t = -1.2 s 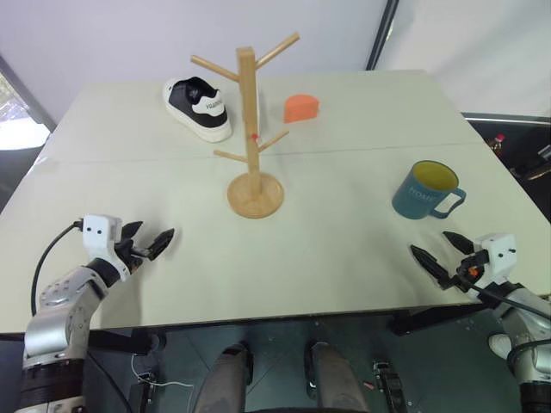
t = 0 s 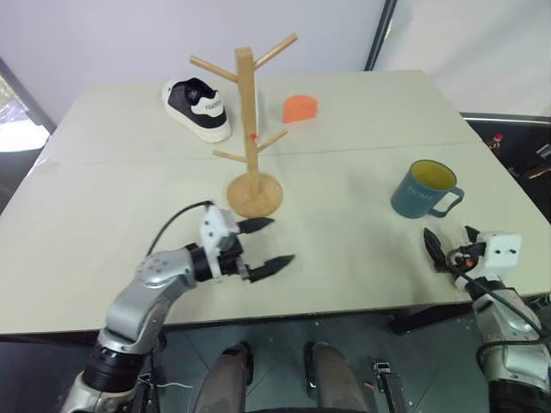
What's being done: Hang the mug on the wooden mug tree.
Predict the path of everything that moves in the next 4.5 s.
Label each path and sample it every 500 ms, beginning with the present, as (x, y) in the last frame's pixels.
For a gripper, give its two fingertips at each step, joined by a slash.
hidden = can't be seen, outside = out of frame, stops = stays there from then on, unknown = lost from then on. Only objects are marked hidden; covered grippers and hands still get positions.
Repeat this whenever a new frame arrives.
teal mug with yellow interior: (426, 189) (425, 189) (423, 188) (413, 192) (374, 198) (289, 193) (259, 178) (241, 170) stops
left gripper: (275, 220)/(294, 256) (293, 225)/(312, 266) (294, 223)/(312, 264) (292, 218)/(310, 259) (269, 207)/(289, 244) (219, 185)/(243, 216) (210, 183)/(235, 213) (202, 180)/(228, 209) (195, 175)/(222, 203) (186, 171)/(215, 199)
right gripper: (424, 228)/(466, 225) (431, 214)/(462, 216) (433, 206)/(449, 211) (427, 204)/(436, 205) (393, 194)/(398, 191) (303, 166)/(306, 160) (273, 152)/(276, 145) (255, 145)/(259, 138) (257, 148)/(260, 141) (259, 154)/(266, 140)

